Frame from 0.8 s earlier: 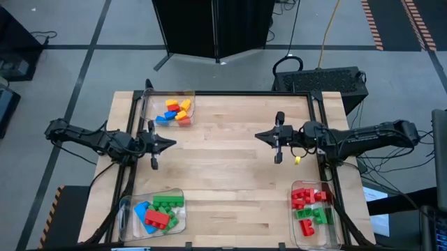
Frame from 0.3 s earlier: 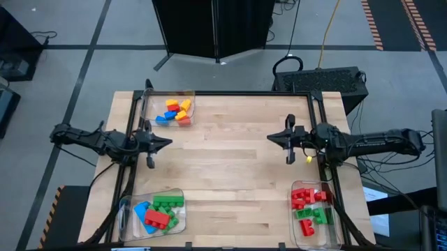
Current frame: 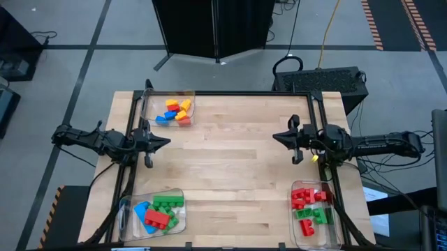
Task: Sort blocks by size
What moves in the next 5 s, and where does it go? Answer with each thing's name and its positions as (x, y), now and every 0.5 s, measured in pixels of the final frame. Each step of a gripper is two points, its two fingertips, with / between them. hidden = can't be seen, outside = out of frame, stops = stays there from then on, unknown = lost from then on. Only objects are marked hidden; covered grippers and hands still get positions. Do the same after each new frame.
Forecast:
robot's left gripper: (171, 141)/(171, 141) (170, 141)/(170, 142) (170, 145)/(170, 145) (172, 145)/(172, 146) (172, 144)/(172, 144) (172, 144)/(172, 145) (173, 148)/(173, 148) (174, 150)/(174, 150) stops
robot's right gripper: (272, 136)/(272, 136) (277, 139)/(277, 139) (280, 145)/(280, 145) (281, 143)/(281, 143) (279, 142)/(279, 142) (281, 143)/(281, 143) (280, 145)/(280, 145) stops

